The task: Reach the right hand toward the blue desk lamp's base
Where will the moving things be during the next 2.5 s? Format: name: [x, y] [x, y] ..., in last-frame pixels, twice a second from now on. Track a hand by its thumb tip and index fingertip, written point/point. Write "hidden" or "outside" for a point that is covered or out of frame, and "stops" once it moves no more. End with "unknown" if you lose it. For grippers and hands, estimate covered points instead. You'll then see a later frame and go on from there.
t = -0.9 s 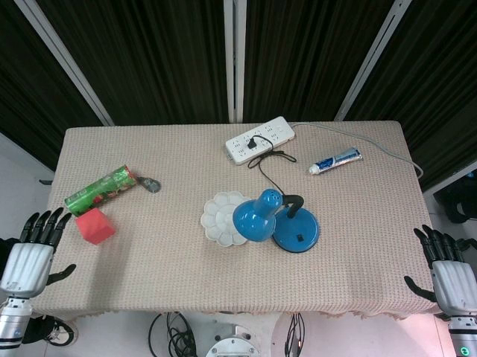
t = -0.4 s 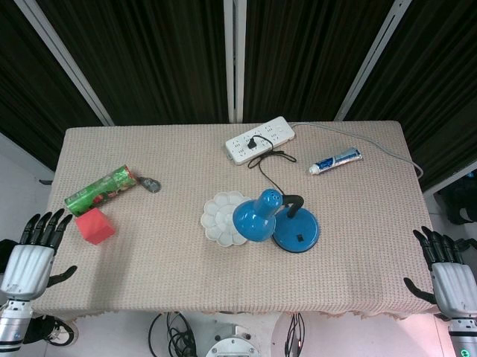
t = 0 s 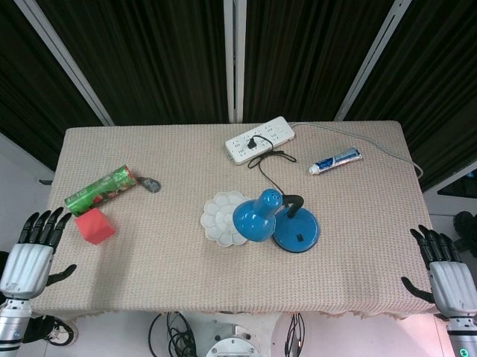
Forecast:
right robot hand: [402, 278]/[411, 230] [379, 276]/[379, 228] [351, 277]/[342, 231] [325, 277]/[308, 235] [317, 267]/[299, 237] [316, 268]/[299, 237]

